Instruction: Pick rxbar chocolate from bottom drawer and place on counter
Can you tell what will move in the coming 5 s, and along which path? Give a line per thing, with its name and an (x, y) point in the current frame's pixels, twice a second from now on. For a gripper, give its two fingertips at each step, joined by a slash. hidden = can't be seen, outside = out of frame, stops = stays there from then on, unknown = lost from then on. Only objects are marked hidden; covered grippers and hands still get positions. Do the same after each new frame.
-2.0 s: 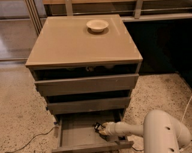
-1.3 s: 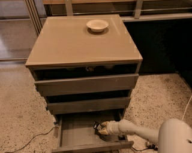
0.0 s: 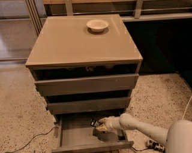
black rxbar chocolate bar: (98, 126) (98, 123) (98, 117) (97, 116) (96, 114) (96, 110) (97, 107) (97, 104) (97, 102) (96, 99) (96, 95)
gripper with yellow fingers: (96, 128)/(99, 121) (96, 125)/(99, 118) (96, 120)/(98, 113) (95, 119)/(98, 112) (94, 116)/(97, 109) (94, 112)/(97, 105) (95, 109)/(98, 102) (95, 107)/(98, 99) (94, 104)/(97, 97) (93, 101)/(97, 94) (93, 97)/(96, 90)

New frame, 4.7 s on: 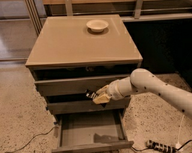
black rxbar chocolate bar: (96, 98) (95, 94) (95, 89) (93, 85) (93, 77) (93, 68) (92, 61) (92, 58) (90, 56) (89, 55) (88, 52)
gripper with yellow fingers: (93, 100)/(96, 93) (93, 96)/(96, 88) (92, 91)/(96, 84) (91, 87)/(94, 80) (91, 80)/(94, 73) (90, 71)/(94, 63) (89, 64)/(94, 56) (89, 61)/(92, 53) (87, 59)/(91, 51) (86, 58)/(89, 50) (85, 55)/(89, 47)

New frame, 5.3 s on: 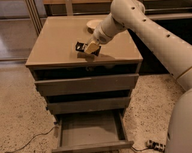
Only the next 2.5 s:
black rxbar chocolate bar: (88, 49) (88, 50) (89, 51) (90, 52) stops
gripper with yellow fingers: (85, 52)/(88, 45) (85, 53)/(89, 46) (86, 54)/(89, 47) (86, 54)/(90, 48) stops

